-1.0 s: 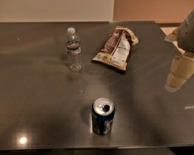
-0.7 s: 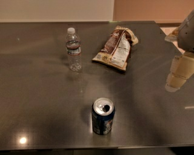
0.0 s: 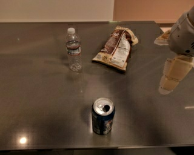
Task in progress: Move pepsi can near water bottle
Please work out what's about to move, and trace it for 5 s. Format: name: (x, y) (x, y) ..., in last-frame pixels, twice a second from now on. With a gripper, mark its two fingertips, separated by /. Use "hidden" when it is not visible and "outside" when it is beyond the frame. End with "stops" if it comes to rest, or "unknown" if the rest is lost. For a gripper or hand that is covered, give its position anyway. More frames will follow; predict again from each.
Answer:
robot gripper with beige fingers: (155, 42)/(163, 92) (146, 48)/(157, 98) (137, 54)/(152, 104) (129, 58)/(148, 108) (123, 62)/(144, 112) (116, 67)/(139, 117) (107, 76)/(135, 126) (103, 80)/(129, 133) (99, 82)/(124, 137) (97, 87)/(117, 136) (93, 101)/(104, 127)

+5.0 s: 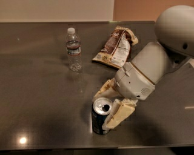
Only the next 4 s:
blue pepsi can: (103, 116) (101, 107) (99, 97) (97, 84) (96, 71) (94, 66) (92, 64) (92, 62) (91, 62)
robot gripper with beige fingers: (93, 101)/(104, 127) (92, 93)/(100, 115) (90, 84)/(97, 103) (90, 72)/(95, 88) (91, 59)/(93, 73) (88, 54)/(90, 67) (86, 52)/(88, 64) stops

